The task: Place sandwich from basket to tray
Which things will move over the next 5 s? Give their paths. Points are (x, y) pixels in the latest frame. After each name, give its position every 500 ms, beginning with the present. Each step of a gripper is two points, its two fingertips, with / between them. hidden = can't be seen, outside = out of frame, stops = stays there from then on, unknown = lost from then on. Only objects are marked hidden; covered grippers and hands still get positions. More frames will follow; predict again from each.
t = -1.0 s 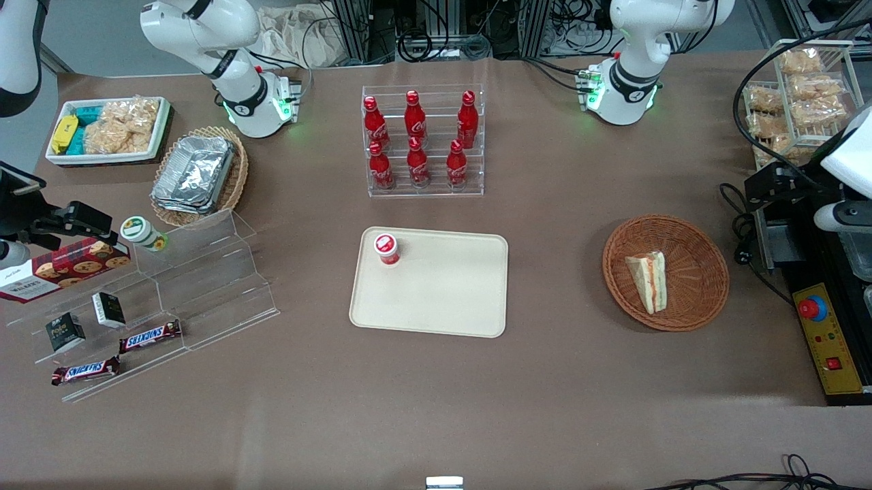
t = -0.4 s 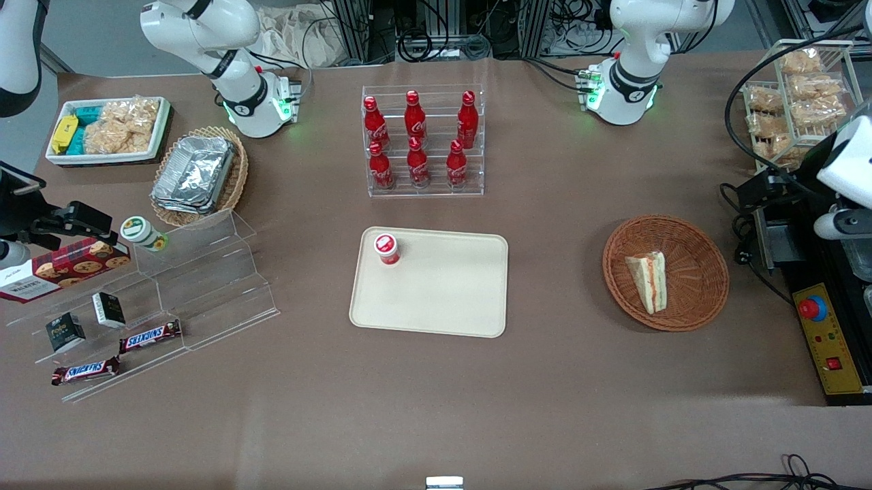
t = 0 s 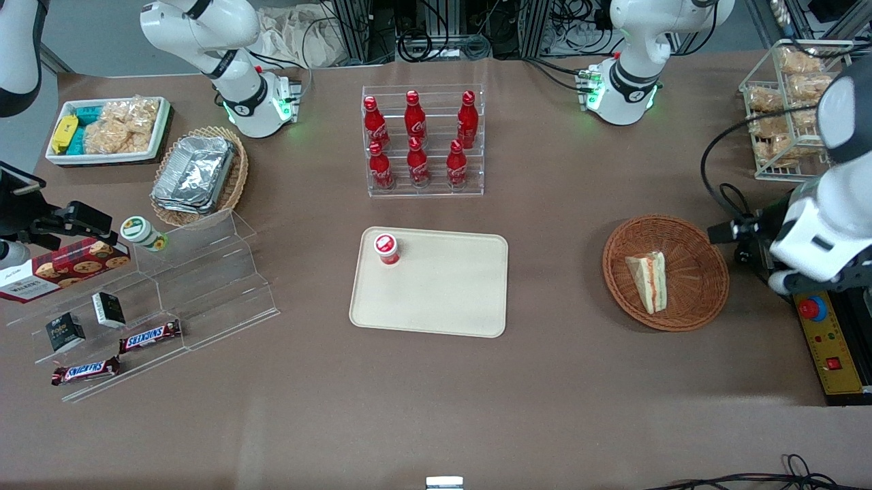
wrapped triangular sandwich: (647, 280) (647, 280) (647, 280) (654, 276) (661, 272) (670, 263) (614, 239) (486, 250) hidden hidden (478, 301)
gripper: (714, 247)/(767, 240) (670, 290)/(710, 279) (646, 288)/(681, 276) (636, 284)/(668, 273) (643, 281)/(656, 277) (664, 260)/(678, 256) (605, 222)/(621, 222) (482, 236)/(498, 237) (470, 279)/(483, 280) (471, 299)/(484, 299) (472, 303)/(509, 302)

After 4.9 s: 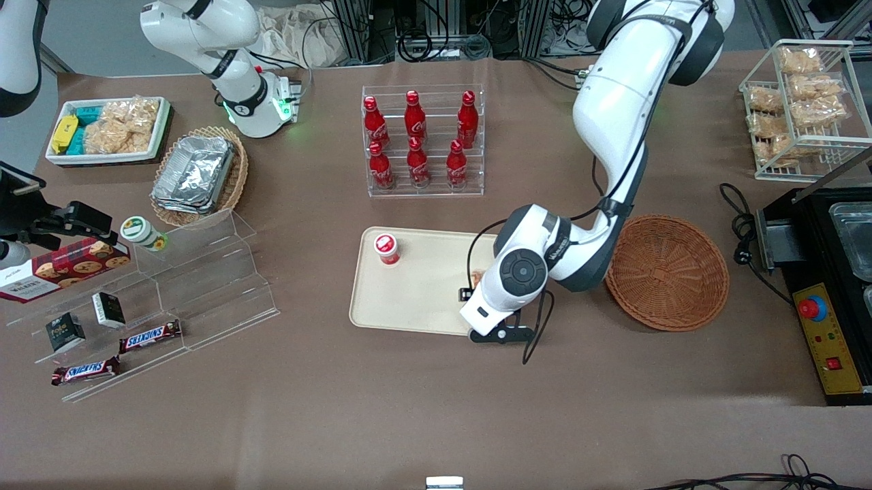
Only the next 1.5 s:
gripper: (471, 305)/(503, 304) (516, 283)/(562, 278) (610, 253)/(664, 245) (714, 250)/(772, 247)

